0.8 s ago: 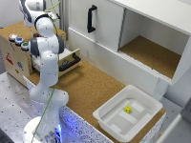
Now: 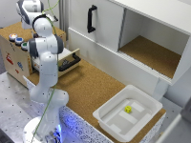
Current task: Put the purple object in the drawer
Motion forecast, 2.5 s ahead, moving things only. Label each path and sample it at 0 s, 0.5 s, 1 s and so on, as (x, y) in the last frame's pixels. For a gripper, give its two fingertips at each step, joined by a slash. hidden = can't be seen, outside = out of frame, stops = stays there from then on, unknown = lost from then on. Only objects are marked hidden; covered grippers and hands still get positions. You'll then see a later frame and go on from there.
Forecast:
dark purple object: (36, 36) (41, 39) (46, 42) (50, 45) hidden hidden
robot gripper: (34, 37)/(39, 35) (39, 40)/(44, 38) (43, 43)/(48, 41) (48, 46)/(53, 44) (50, 54)/(55, 52) (51, 60)/(56, 58)

